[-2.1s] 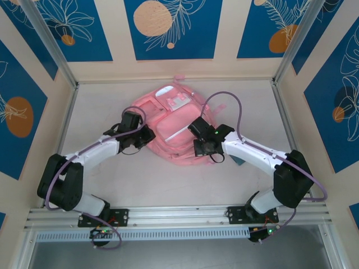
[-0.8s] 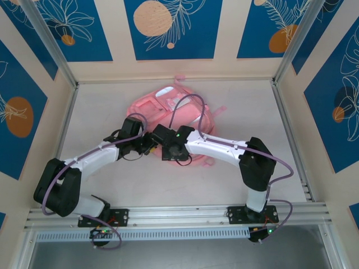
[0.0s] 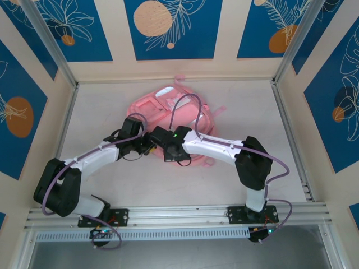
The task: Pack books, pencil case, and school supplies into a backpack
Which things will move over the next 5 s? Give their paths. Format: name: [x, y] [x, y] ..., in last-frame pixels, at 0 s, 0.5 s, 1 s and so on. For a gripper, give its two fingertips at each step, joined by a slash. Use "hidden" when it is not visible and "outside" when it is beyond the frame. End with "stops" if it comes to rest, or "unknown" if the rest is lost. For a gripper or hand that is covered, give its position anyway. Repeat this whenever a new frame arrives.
pink backpack: [171, 124] [169, 125] [168, 125] [168, 126] [158, 123] [156, 122] [155, 121] [154, 121] [155, 127] stops
robot's left gripper: [156, 145]/[162, 140] [153, 144]/[158, 139] [156, 141]/[157, 141] [152, 143]/[152, 142] [125, 146]/[136, 140] [130, 144]/[139, 136] [138, 140]/[141, 136] [139, 138]/[140, 137] [140, 144]/[140, 144] [134, 148]/[143, 143] [136, 130]/[147, 126]
robot's right gripper: [177, 152]/[178, 152] [172, 146]/[172, 146] [174, 147]/[174, 147] [205, 136]/[205, 136] [168, 137]/[169, 136] [150, 137]/[150, 137] [152, 140]/[152, 140] [174, 134]/[174, 134] [187, 120]/[187, 120] [189, 120]/[202, 120] [168, 125]/[183, 125]

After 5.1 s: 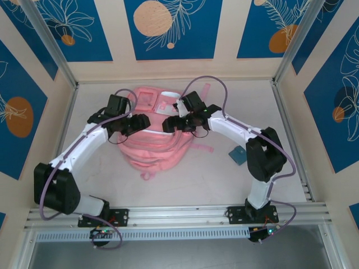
pink backpack: [158, 128] [157, 128] [157, 127] [158, 126] [158, 126] [165, 126] [167, 126] stops
robot's left gripper: [137, 128]/[148, 124] [147, 121]/[154, 118] [151, 116]/[158, 112] [151, 116]/[158, 113] [151, 116]/[159, 112] [163, 112]/[168, 111] [183, 117]/[183, 117] [183, 118]/[184, 118] [172, 114]/[180, 112] [168, 142]/[176, 143] [174, 146]/[178, 147]
robot's right gripper: [166, 125]/[180, 125] [163, 129]/[175, 127] [168, 138]/[176, 137] [170, 141]/[174, 139] [172, 140]/[173, 139] [189, 131]/[189, 131] [193, 133]/[193, 133] [180, 141]/[180, 141] [187, 137]/[200, 137] [199, 132]/[213, 137] [199, 134]/[212, 141]

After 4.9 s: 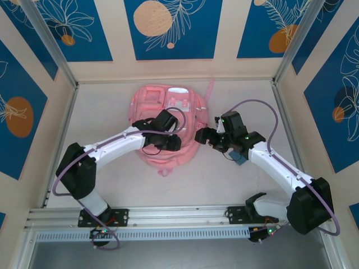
pink backpack: [168, 126] [168, 126] [168, 126] [169, 126] [176, 128] [179, 130] [180, 132] [181, 134] [177, 130] [173, 128] [173, 128]
robot's left gripper: [173, 145]/[178, 146] [175, 146]/[175, 146] [176, 145]/[176, 145] [171, 146]/[171, 146] [162, 146]/[162, 146] [185, 154]/[185, 154] [185, 155]/[185, 155] [169, 155]/[169, 155] [153, 141]/[153, 141] [135, 137]/[150, 139] [129, 135]/[149, 137]
robot's right gripper: [199, 134]/[212, 141] [196, 134]/[206, 142] [183, 130]/[191, 138] [182, 133]/[184, 134] [200, 129]/[204, 132] [204, 136]/[211, 147] [199, 138]/[203, 145] [202, 138]/[204, 140] [190, 134]/[193, 137] [215, 126]/[227, 135] [249, 151]/[256, 159]

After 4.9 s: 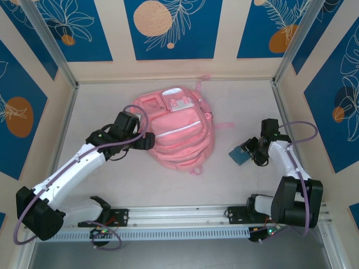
small teal wallet: [241, 155] [240, 153] [238, 145] [234, 137] [230, 135] [225, 136] [212, 137] [200, 139] [188, 129] [182, 125] hidden
robot's left gripper: [130, 135]/[149, 138] [129, 135]/[150, 138] [137, 136]/[156, 139] [172, 132]/[183, 141] [187, 133]/[192, 139] [188, 135]/[188, 135] [188, 131]/[188, 131] [190, 122]/[190, 122] [192, 122]/[192, 122] [189, 116]/[189, 116] [167, 114]/[179, 117]
robot's right gripper: [248, 149]/[256, 158] [248, 155]/[252, 160] [249, 154]/[249, 154] [244, 136]/[244, 137] [240, 137]/[240, 137] [239, 137]/[239, 138] [229, 137]/[229, 137] [210, 139]/[210, 139] [196, 125]/[196, 125] [190, 122]/[192, 129] [206, 137]/[213, 147]

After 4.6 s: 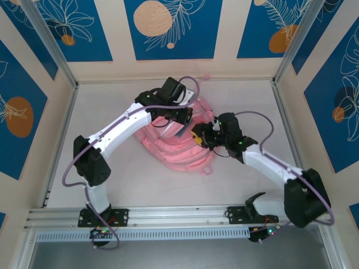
robot's left gripper: [188, 116]/[189, 116] [158, 116]/[173, 118] [145, 137]/[161, 142] [154, 141]/[161, 143] [157, 145]/[161, 147] [157, 147]/[157, 147] [157, 147]/[157, 147] [162, 152]/[162, 152] [178, 158]/[178, 158] [168, 147]/[177, 150] [131, 140]/[150, 137]
robot's right gripper: [193, 127]/[196, 133] [206, 134]/[214, 144] [195, 132]/[208, 141] [193, 134]/[205, 143] [191, 135]/[204, 143] [191, 136]/[203, 144] [185, 136]/[195, 143] [180, 140]/[187, 145] [178, 140]/[182, 143] [188, 140]/[196, 146] [166, 147]/[176, 148]

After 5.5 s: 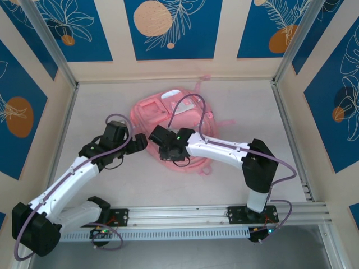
pink backpack: [174, 129] [174, 129] [174, 129] [174, 129] [174, 129] [173, 129] [169, 129] stops
robot's left gripper: [123, 145]/[142, 139] [131, 145]/[147, 140] [152, 140]/[159, 135] [157, 141]/[162, 137] [161, 139]/[162, 139] [156, 141]/[161, 139] [139, 142]/[151, 137] [142, 147]/[150, 140] [145, 142]/[150, 136] [148, 143]/[150, 140] [148, 141]/[149, 140]
robot's right gripper: [167, 150]/[173, 151] [171, 151]/[171, 151] [174, 149]/[175, 149] [171, 150]/[171, 150] [175, 150]/[175, 150] [200, 141]/[201, 141] [177, 141]/[178, 141] [162, 142]/[163, 142] [162, 143]/[162, 143] [164, 143]/[165, 143] [189, 136]/[189, 136]

